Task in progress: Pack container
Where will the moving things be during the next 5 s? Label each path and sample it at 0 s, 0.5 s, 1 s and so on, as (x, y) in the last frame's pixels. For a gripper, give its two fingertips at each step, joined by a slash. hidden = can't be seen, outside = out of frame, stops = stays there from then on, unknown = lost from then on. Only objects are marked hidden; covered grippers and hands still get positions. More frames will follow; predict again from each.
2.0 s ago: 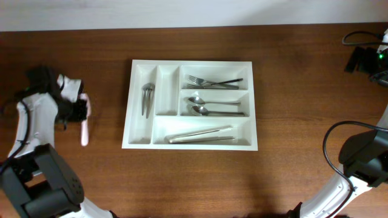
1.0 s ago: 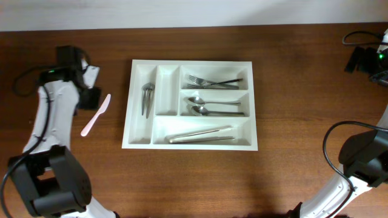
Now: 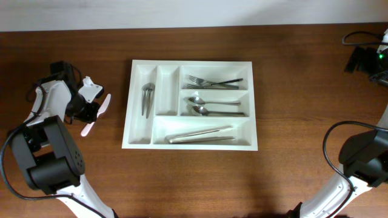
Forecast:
pale pink plastic knife: (96, 115) (96, 115) (96, 115) (97, 115) (97, 115) (98, 106) (108, 85) (137, 79) (160, 72) (165, 75) (168, 80)
left gripper: (91, 116)/(96, 120) (91, 116)/(97, 120) (92, 117)/(98, 122) (93, 117)/(99, 122) (94, 117)/(98, 120) (94, 110)/(98, 112) (105, 91)/(109, 92) (134, 84)/(138, 85) (157, 76)/(162, 78) (163, 78)/(167, 80) (166, 83)/(170, 84)

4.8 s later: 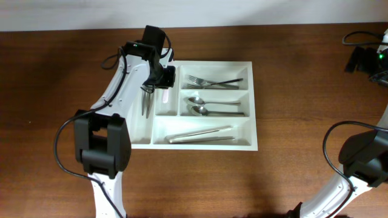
pale pink plastic knife: (168, 78) (168, 82) (166, 90) (166, 94) stops
left gripper: (166, 82)/(170, 83) (166, 85)/(170, 86) (165, 83)/(172, 84) (159, 57)/(164, 66) (116, 38)/(119, 56) (72, 38)/(79, 63) (74, 56)/(79, 92) (72, 110)/(101, 133) (75, 142)/(117, 158) (89, 146)/(125, 166) (106, 137)/(142, 159)

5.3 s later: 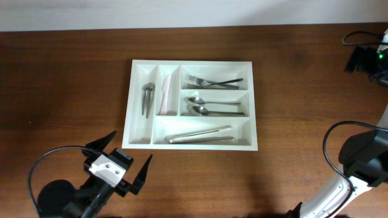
left gripper: (116, 131)/(152, 154) (125, 133)/(159, 155) (117, 136)/(151, 152) (110, 139)/(144, 149) (104, 142)/(138, 147) stops
right gripper: (346, 71)/(356, 48) (346, 71)/(356, 48) (346, 71)/(356, 48) (346, 71)/(356, 48) (346, 71)/(356, 48) (346, 71)/(356, 48) (346, 71)/(356, 48) (346, 71)/(356, 48) (348, 68)/(356, 47) (328, 87)/(341, 59) (310, 106)/(340, 88)

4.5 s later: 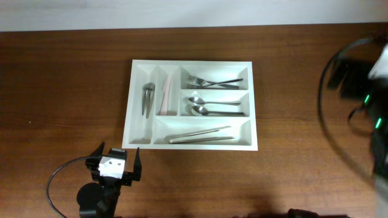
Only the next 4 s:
right gripper: (328, 87)/(341, 59) (310, 106)/(340, 88) (293, 126)/(340, 116) (282, 129)/(326, 121) (278, 127)/(318, 121) (271, 129)/(308, 125) (269, 133)/(303, 129) stops

